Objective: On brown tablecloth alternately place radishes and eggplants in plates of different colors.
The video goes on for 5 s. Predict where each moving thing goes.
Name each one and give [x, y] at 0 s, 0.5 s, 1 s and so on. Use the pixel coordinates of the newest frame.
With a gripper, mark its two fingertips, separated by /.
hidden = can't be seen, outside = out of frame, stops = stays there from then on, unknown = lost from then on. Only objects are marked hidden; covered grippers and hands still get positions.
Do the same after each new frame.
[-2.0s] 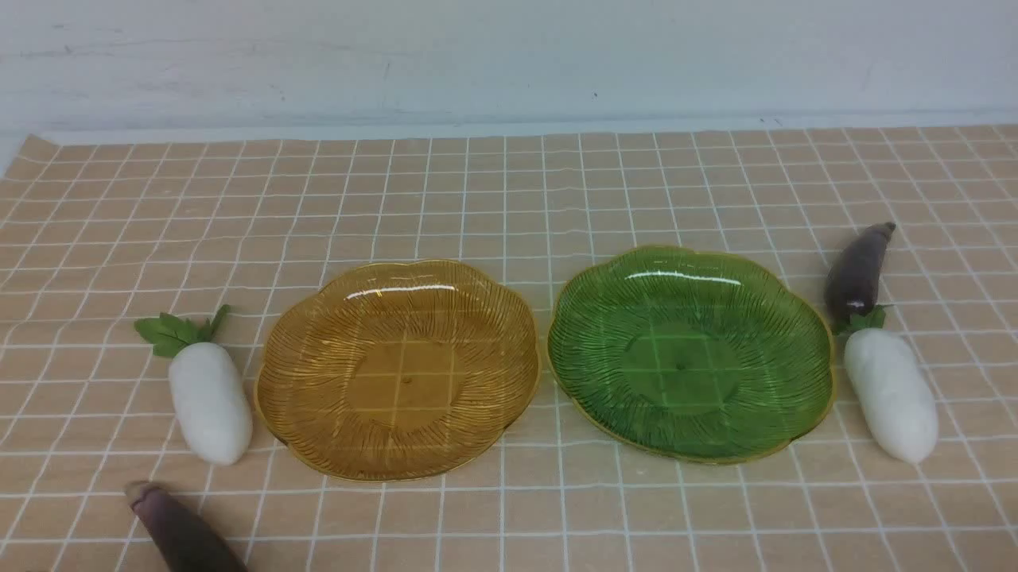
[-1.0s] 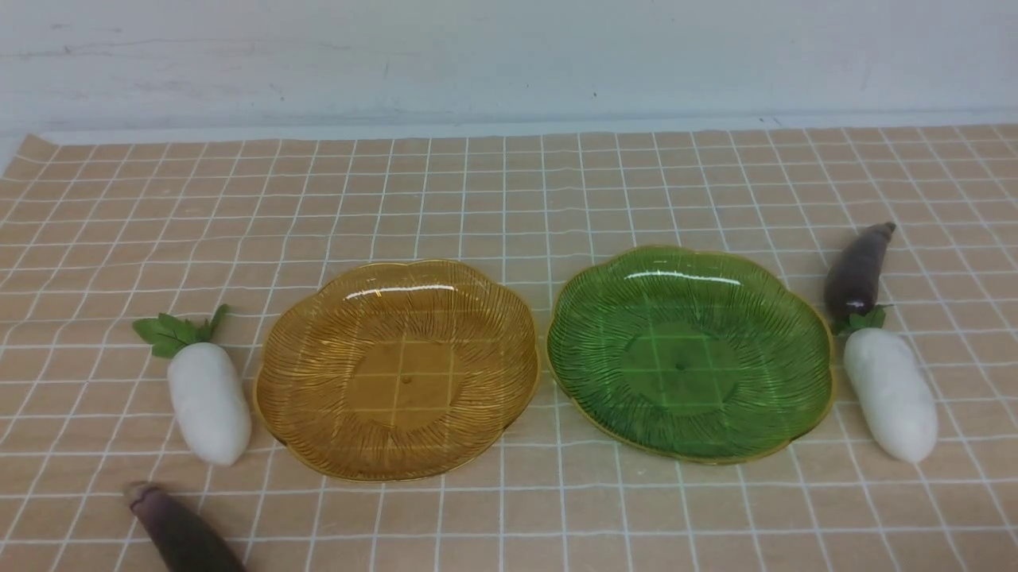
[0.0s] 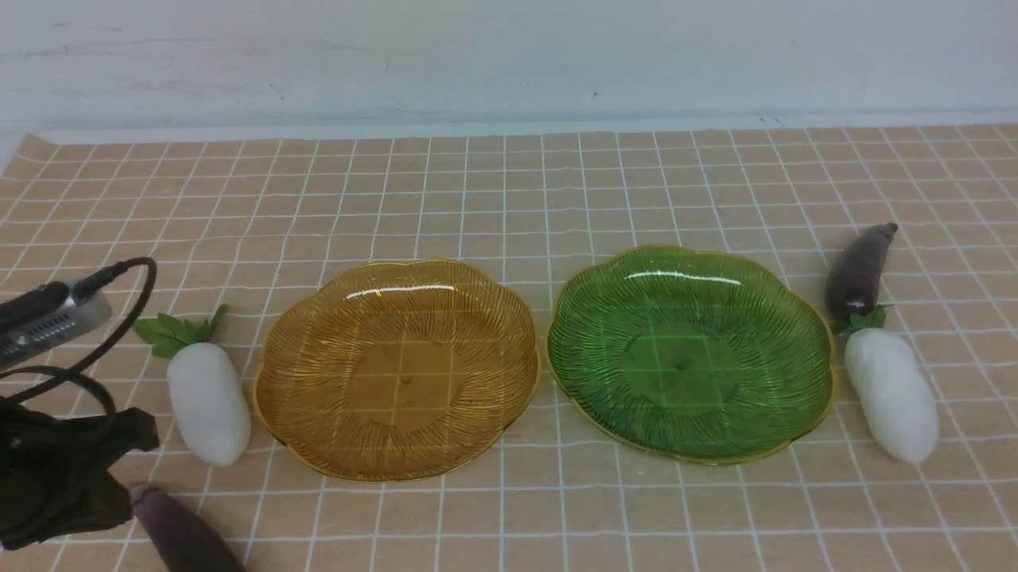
dark purple eggplant: [188, 537] [185, 540] [177, 548] [181, 472] [337, 318] [427, 365] [422, 371] [410, 373] [436, 391] [416, 372] [447, 372]
purple eggplant: [857, 276] [857, 276] [857, 276] [857, 276] [857, 276] [857, 276] [823, 172] [672, 143] [428, 315] [354, 376] [388, 379]
robot's left gripper: [121, 497]/[122, 497] [150, 525]/[210, 492] outside/[203, 560] [169, 501]/[205, 493] [355, 303]/[385, 304] [336, 336]/[393, 340] [177, 262]/[177, 262] [120, 323]/[121, 323] [128, 336]/[130, 336] [154, 376]/[223, 345] [184, 395]/[230, 372]
robot's right gripper: outside outside outside outside [911, 203]/[927, 205] [826, 270]/[887, 283] [778, 76]/[819, 90] [401, 293]/[445, 298] [408, 245]/[468, 257] [711, 87]/[739, 81] [775, 102]/[804, 92]

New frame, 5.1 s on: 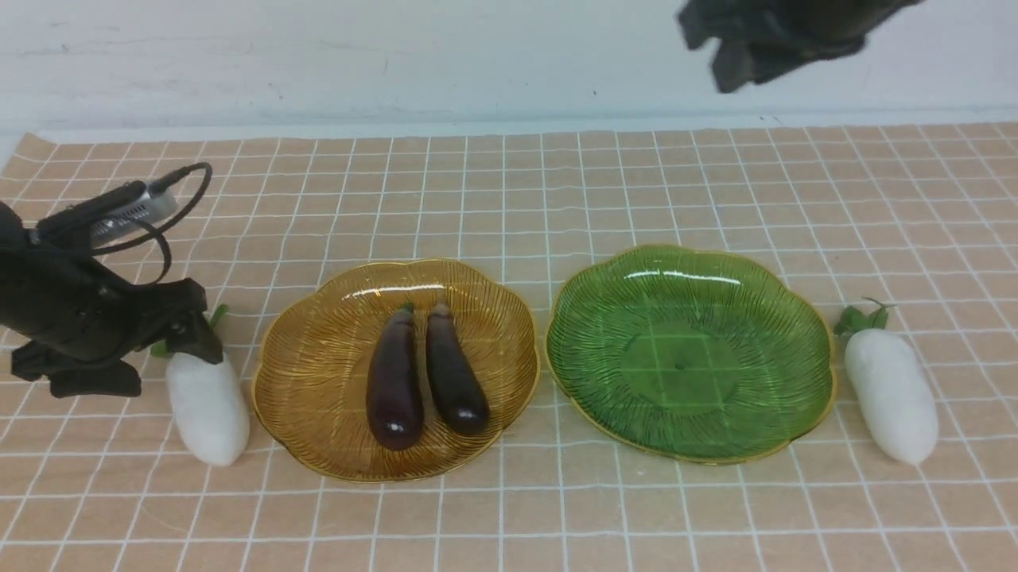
white radish with green leaves: [204, 389] [184, 402] [394, 270] [608, 290] [678, 329] [698, 350] stops
white radish with green leaves: [889, 388] [889, 388] [889, 388] [889, 388] [898, 388] [862, 334] [740, 281] [629, 340] [639, 348] stops
robot's left gripper: [180, 391]/[220, 370] [267, 223]/[308, 210] [623, 251]/[668, 253] [651, 295]/[710, 300] [621, 299]/[667, 296] [549, 205]/[549, 205] [437, 157]/[437, 157] [410, 99]/[410, 99] [184, 172]/[184, 172] [37, 351]/[37, 351] [38, 529]/[38, 529]
robot's right gripper: [789, 98]/[819, 89] [999, 98]/outside [966, 317]/[1006, 323] [907, 358]/[985, 370] [857, 396]/[926, 404] [888, 304]/[957, 315] [604, 291]/[663, 306] [639, 250]/[697, 253] outside outside outside

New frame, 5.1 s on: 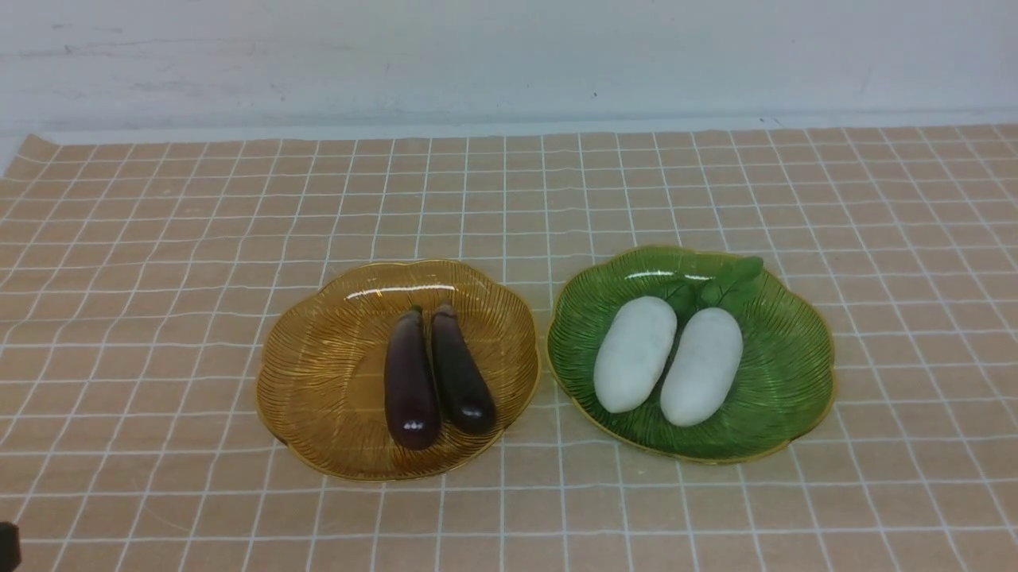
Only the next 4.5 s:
robot's left gripper: [18, 541]/[18, 541] outside outside outside stops

